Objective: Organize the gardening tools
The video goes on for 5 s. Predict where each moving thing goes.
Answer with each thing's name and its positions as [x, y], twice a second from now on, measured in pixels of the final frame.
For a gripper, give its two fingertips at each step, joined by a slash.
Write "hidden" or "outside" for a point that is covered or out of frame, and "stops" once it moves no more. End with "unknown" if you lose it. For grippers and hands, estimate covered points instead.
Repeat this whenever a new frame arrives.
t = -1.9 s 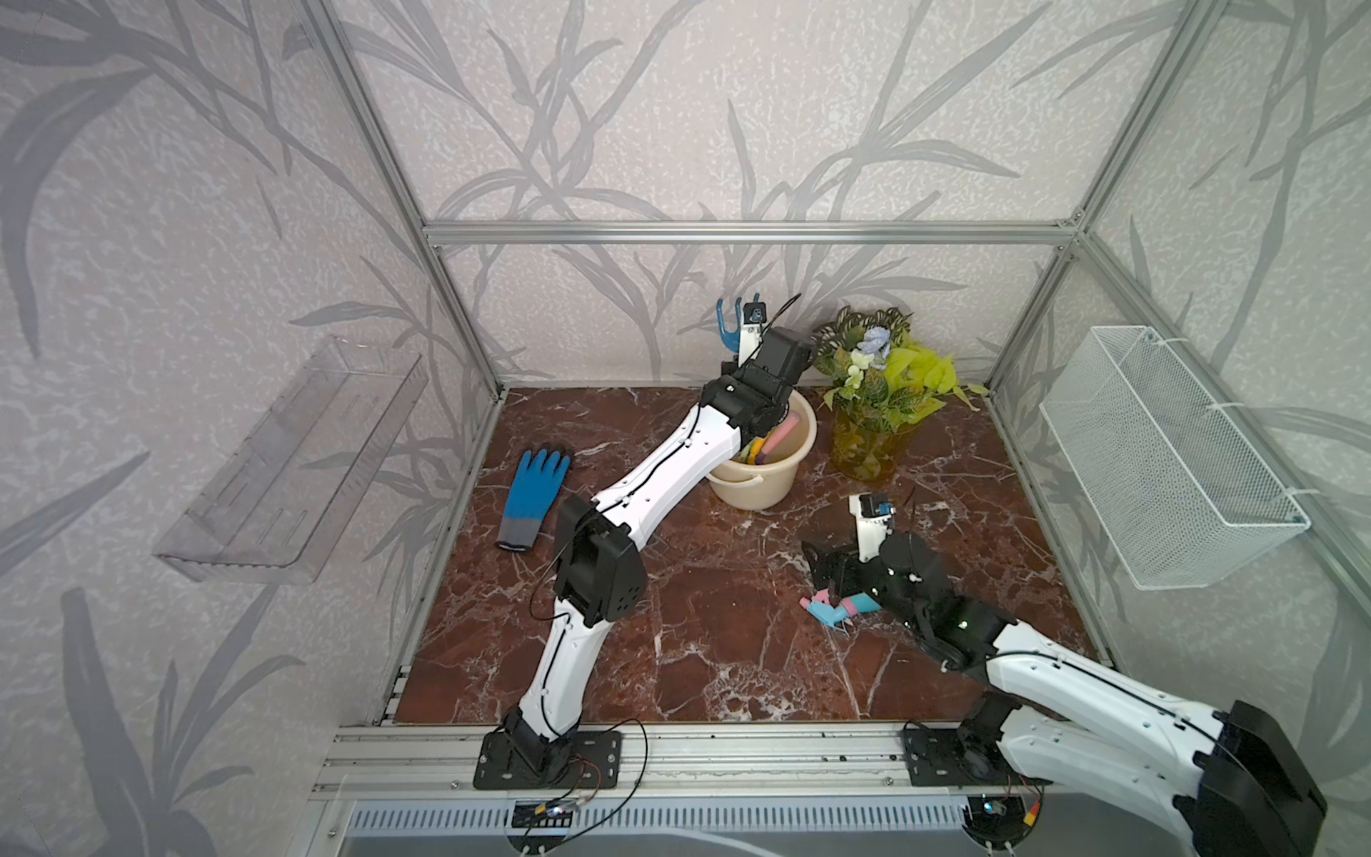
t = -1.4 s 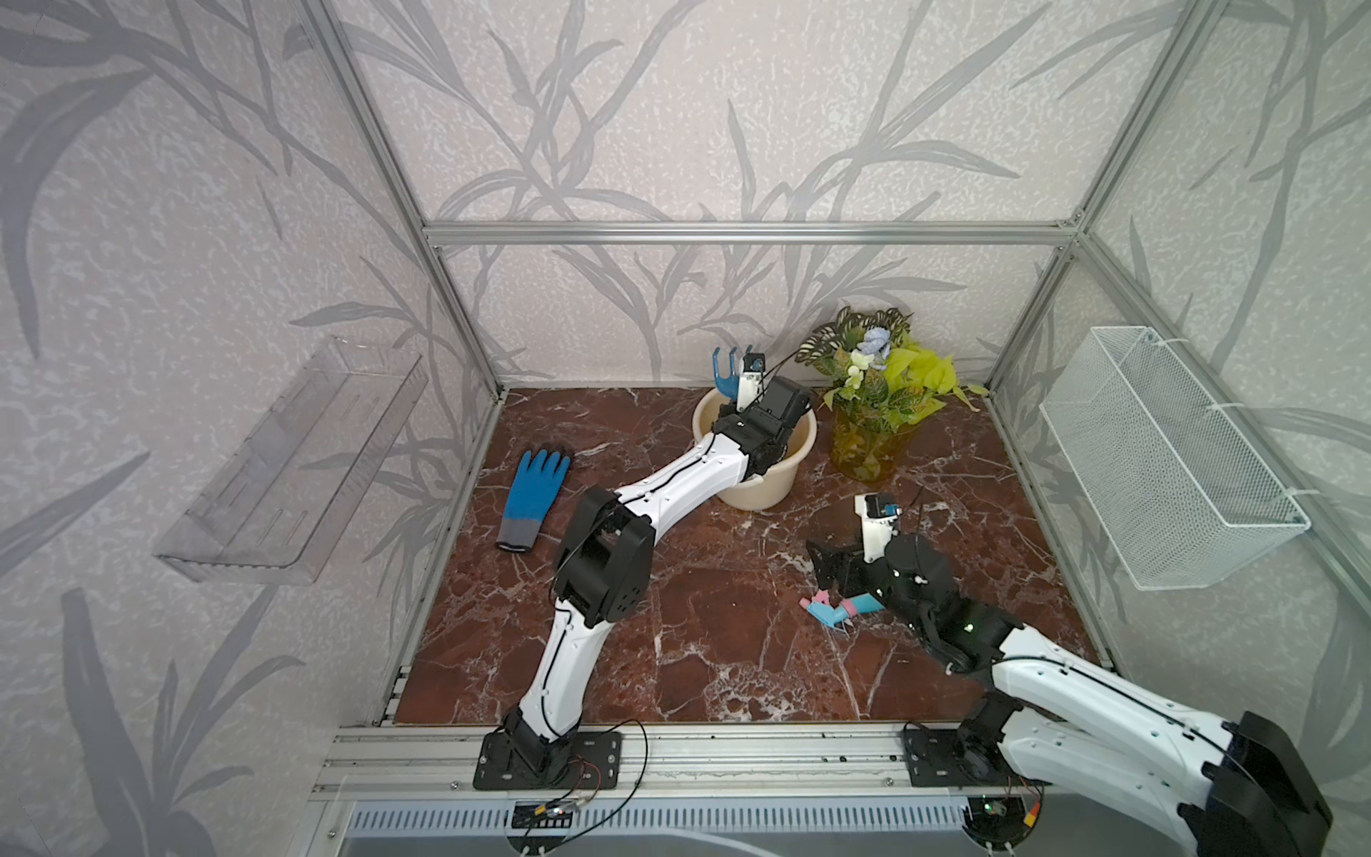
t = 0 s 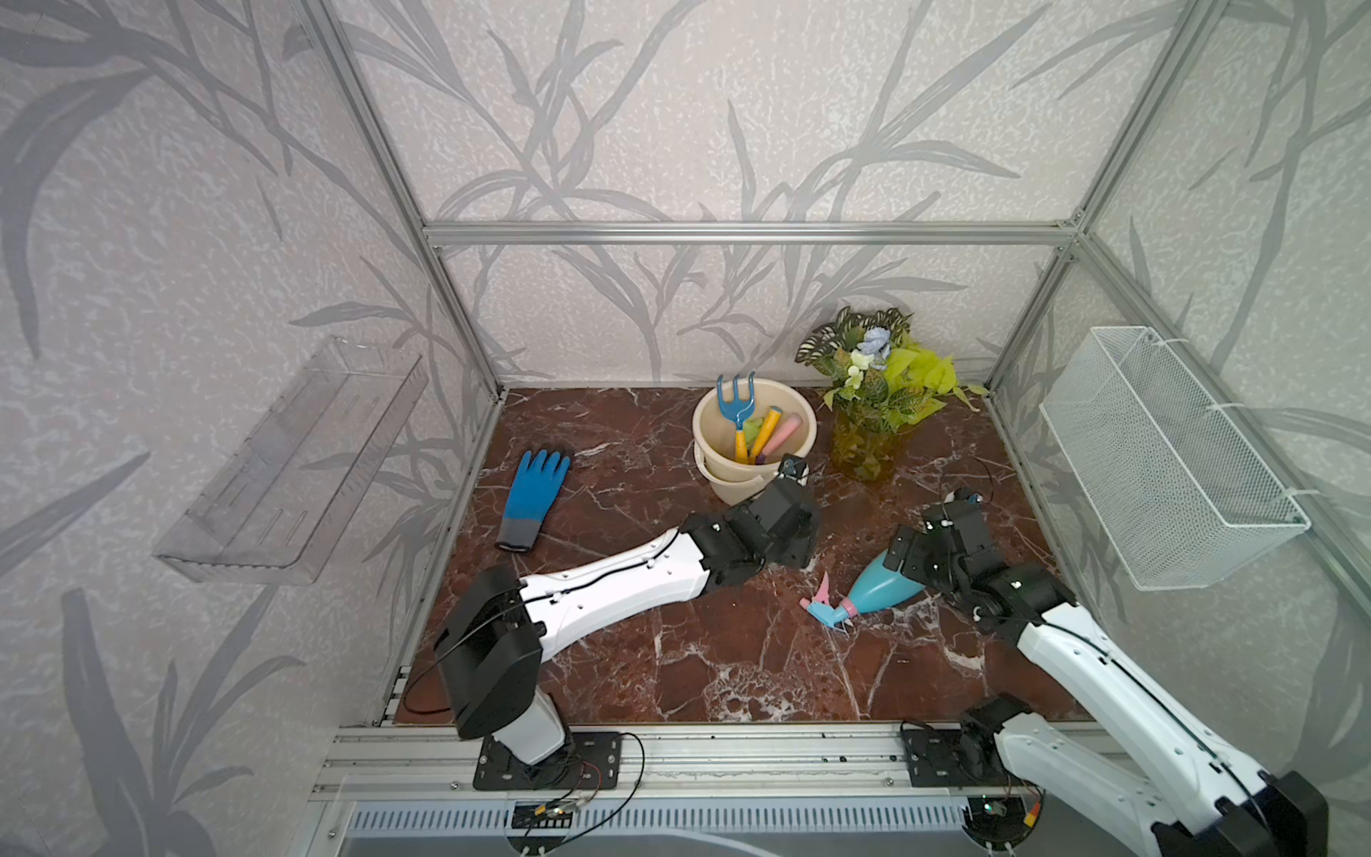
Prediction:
blue spray bottle with pink trigger: [872, 589] [872, 589] [872, 589] [865, 589] [847, 604] [833, 615] [825, 621] stops
robot's left gripper: [772, 514]/[811, 528] [752, 576]/[791, 591] [743, 583]/[787, 599] [742, 592]/[786, 607] [739, 601]/[781, 614] [734, 608]/[775, 619] [732, 624]/[774, 636] [749, 646]/[788, 657] [741, 608]/[781, 613] [700, 579]/[744, 577] [654, 574]/[700, 562]
robot's right gripper: [889, 538]/[941, 561] [871, 559]/[919, 579] [880, 543]/[931, 566] [870, 545]/[915, 564] [853, 570]/[888, 586] [835, 575]/[864, 593] [840, 577]/[878, 596] [839, 592]/[873, 606] [823, 586]/[861, 600] [790, 563]/[834, 557] [763, 619]/[790, 595]

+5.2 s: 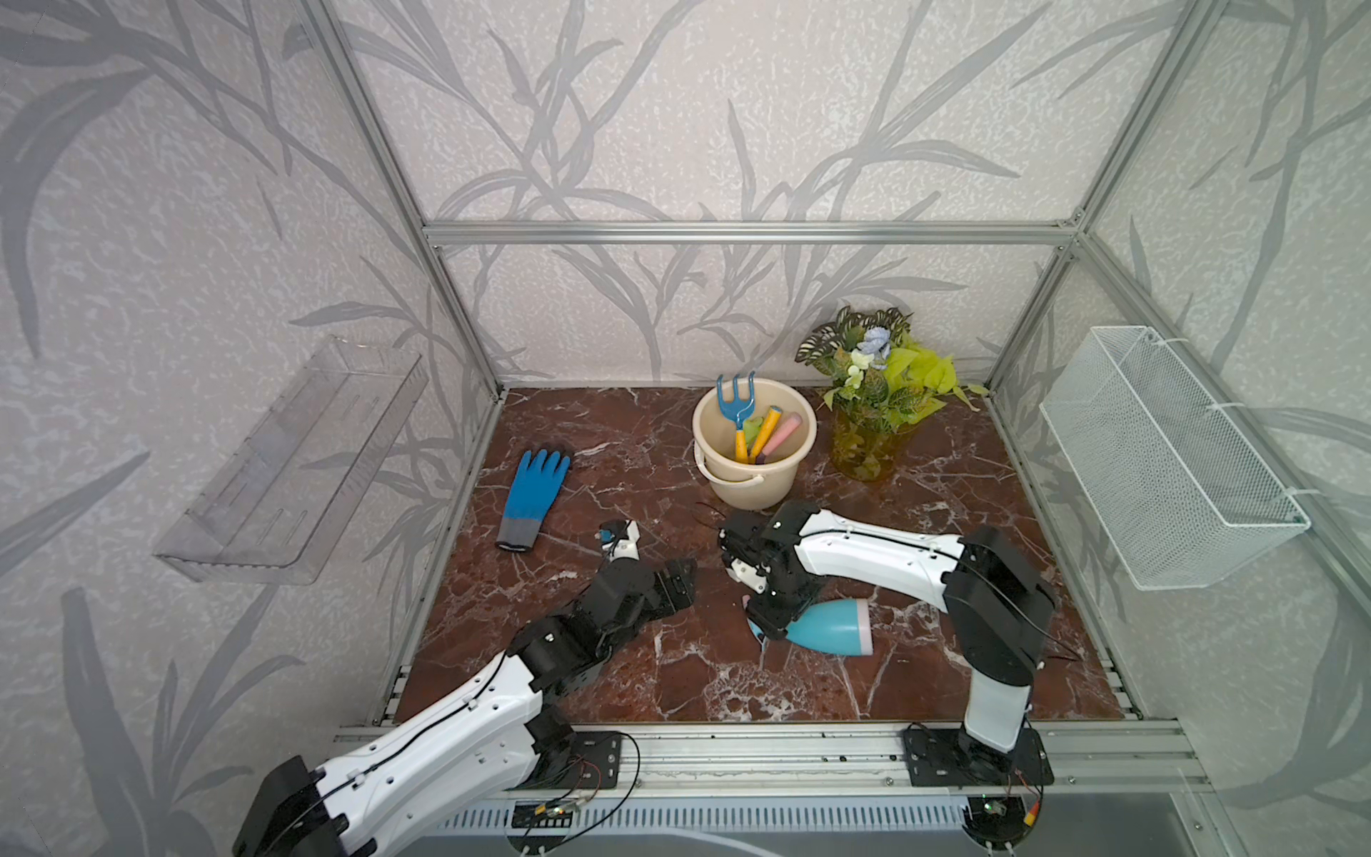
blue spray bottle with pink trigger: [820, 626] [820, 629] [820, 633] [814, 641] [816, 601] [829, 559] [831, 524] [827, 505] [833, 497] [840, 503] [844, 506]
robot's left gripper: [648, 577]/[694, 563] [640, 575]/[684, 559] [638, 574]/[681, 557] [637, 572]/[680, 555] [636, 572]/[679, 555] [645, 567]/[688, 551] [655, 558]/[698, 543] stops
robot's right gripper: [764, 637]/[788, 610] [765, 647]/[788, 614] [768, 649]/[786, 620] [765, 626]/[775, 612] [762, 568]/[774, 556] [800, 510]/[816, 503] [823, 479]/[839, 475] [820, 470]/[836, 466] [831, 462]/[847, 459] [836, 466]/[852, 464] [833, 472]/[858, 469]

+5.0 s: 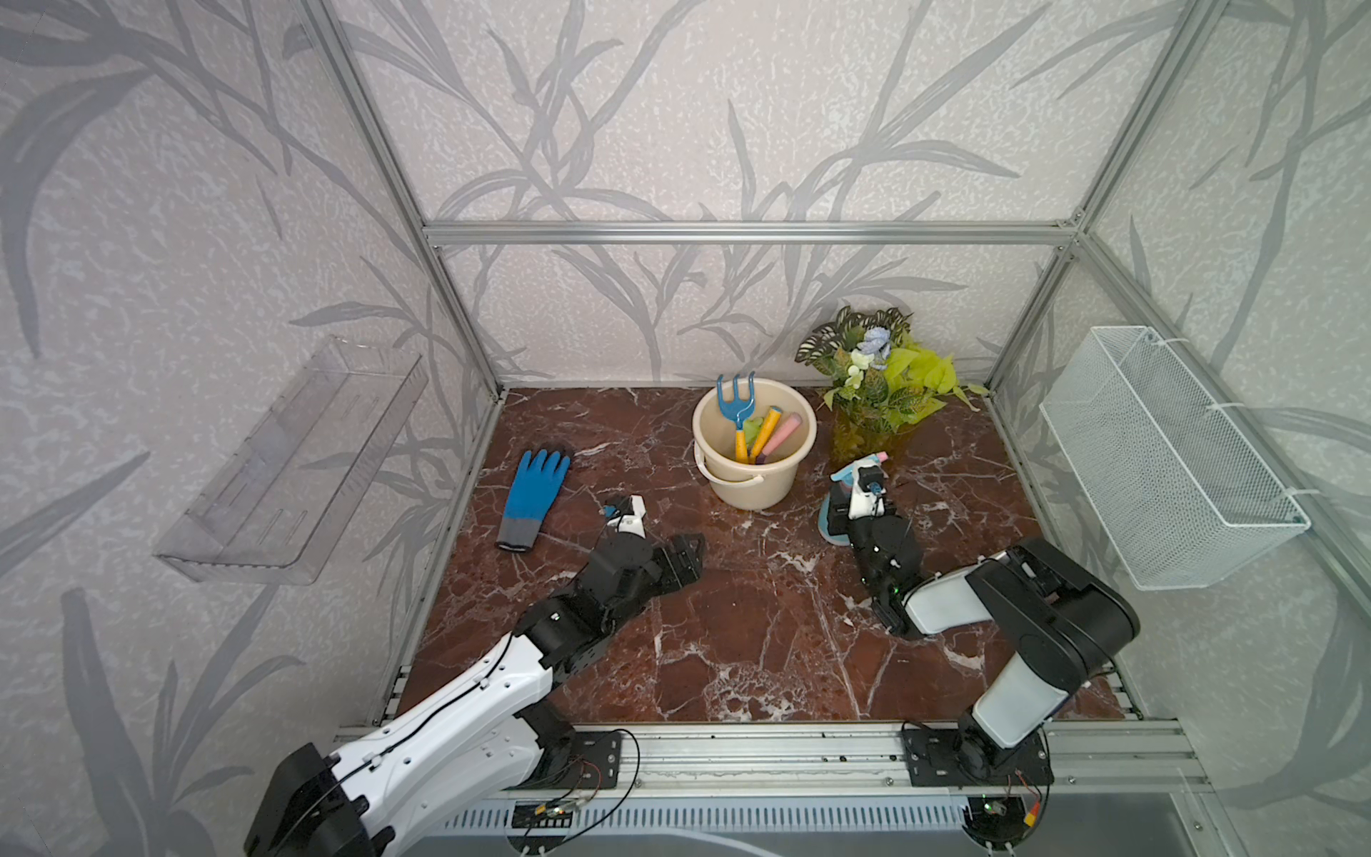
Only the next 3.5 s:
robot's left gripper: [659, 551]/[702, 538] [658, 550]/[701, 537] [658, 547]/[703, 534] [654, 509]/[708, 496] [575, 466]/[634, 449] [512, 505]/[568, 485] stops
robot's right gripper: [833, 472]/[858, 469] [833, 482]/[874, 478] [856, 483]/[911, 485] [896, 491]/[953, 501] [946, 482]/[1004, 506] [940, 489]/[996, 508] [920, 496]/[974, 508] [914, 490]/[967, 500]

